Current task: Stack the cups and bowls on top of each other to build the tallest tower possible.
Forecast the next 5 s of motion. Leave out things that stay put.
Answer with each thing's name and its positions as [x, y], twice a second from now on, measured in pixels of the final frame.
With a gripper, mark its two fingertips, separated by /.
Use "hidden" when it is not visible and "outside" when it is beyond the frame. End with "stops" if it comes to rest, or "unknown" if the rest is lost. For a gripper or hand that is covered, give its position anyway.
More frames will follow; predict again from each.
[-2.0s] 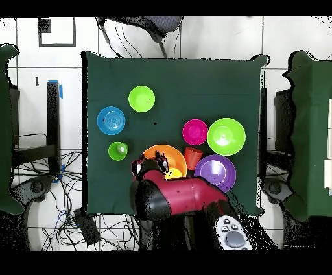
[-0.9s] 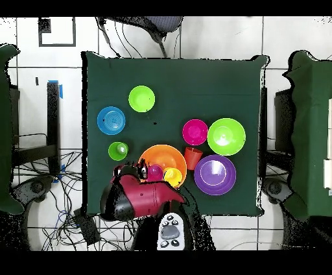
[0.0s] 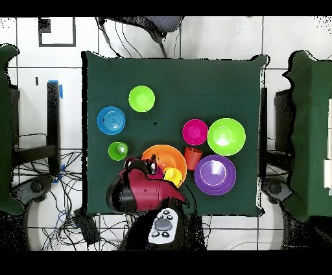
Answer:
gripper: [142, 155]/[153, 155] [136, 147]/[146, 148] [136, 145]/[146, 146] [137, 149]/[147, 151] [132, 148]/[141, 149] [123, 147]/[133, 147] [115, 147]/[125, 146] [112, 145]/[123, 145] [112, 143]/[122, 143] [111, 149]/[121, 148] [116, 156]/[126, 155]

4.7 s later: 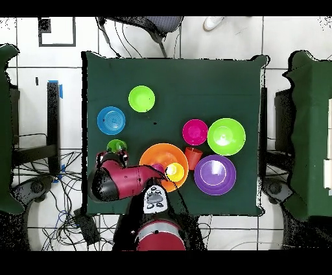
green cup: [117, 148] [117, 149] [117, 153] [120, 154] [123, 155] [124, 155] [124, 149] [122, 145] [128, 156] [136, 180] [137, 207]
gripper: [113, 152]/[123, 151] [120, 158]/[130, 158] [125, 158]/[135, 158] [128, 159]/[137, 159] [129, 160]/[138, 160] [130, 157]/[136, 157] [131, 153]/[131, 153] [130, 151]/[130, 151] [140, 166]/[140, 166] [147, 202]/[147, 202] [147, 214]/[147, 214]

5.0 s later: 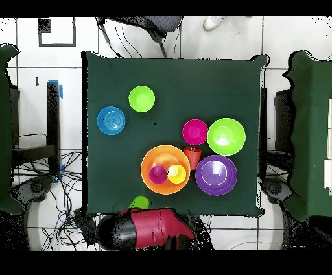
green cup: [137, 207] [141, 207] [165, 196] [174, 187] [174, 169] [170, 152] [164, 143] [158, 141] [159, 141] [161, 143] [160, 147]
gripper: [147, 214]/[147, 214] [153, 212]/[153, 212] [175, 202]/[175, 202] [185, 196]/[185, 196] [186, 176]/[186, 176] [181, 158]/[181, 158] [175, 150]/[175, 150] [169, 147]/[169, 147] [169, 146]/[169, 146] [170, 147]/[170, 147] [170, 151]/[170, 151]

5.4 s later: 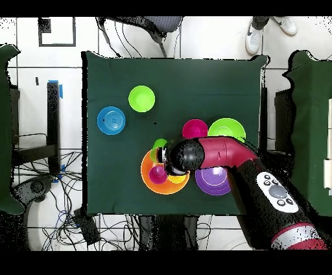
green cup: [160, 151] [159, 157] [162, 161] [167, 164] [164, 168] [165, 169] [165, 168] [165, 167] stops
magenta cup: [158, 174] [158, 174] [158, 174] [157, 177] [154, 184] [155, 185] [154, 184] [154, 182] [155, 179] stops
yellow cup: [177, 174] [177, 174] [177, 174] [175, 181] [173, 186] [173, 186] [173, 185] stops
gripper: [169, 155]/[169, 155] [169, 160]/[169, 160] [172, 164]/[172, 164] [177, 170]/[177, 170] [173, 171]/[173, 171] [173, 170]/[173, 170] [173, 170]/[174, 170] [170, 170]/[179, 169] [169, 168]/[179, 167] [178, 168]/[188, 167] [188, 174]/[198, 174]

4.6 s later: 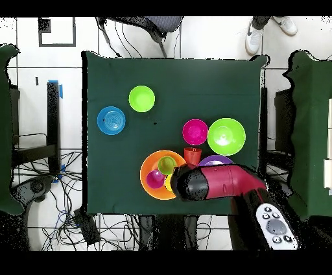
gripper: [184, 170]/[194, 170] [187, 175]/[198, 175] [185, 176]/[196, 176] [191, 179]/[201, 179] [198, 178]/[209, 178] [202, 168]/[212, 168] [199, 162]/[209, 162] [203, 160]/[213, 159] [206, 156]/[216, 154] [210, 154]/[220, 152] [211, 151]/[221, 148]

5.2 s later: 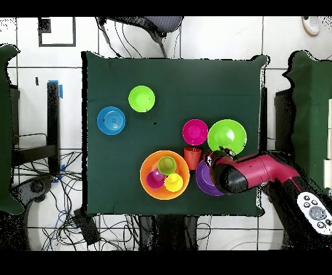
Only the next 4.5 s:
large green bowl: [227, 138] [229, 137] [229, 138] [227, 139] [226, 138] [230, 138] [238, 147] [238, 152] [241, 155] [244, 158]
gripper: [209, 150]/[218, 148] [204, 151]/[213, 148] [204, 150]/[213, 147] [208, 146]/[208, 146] [207, 143]/[207, 143] [209, 143]/[209, 143] [220, 155]/[220, 155] [218, 160]/[218, 160] [221, 164]/[221, 164] [223, 166]/[223, 166]

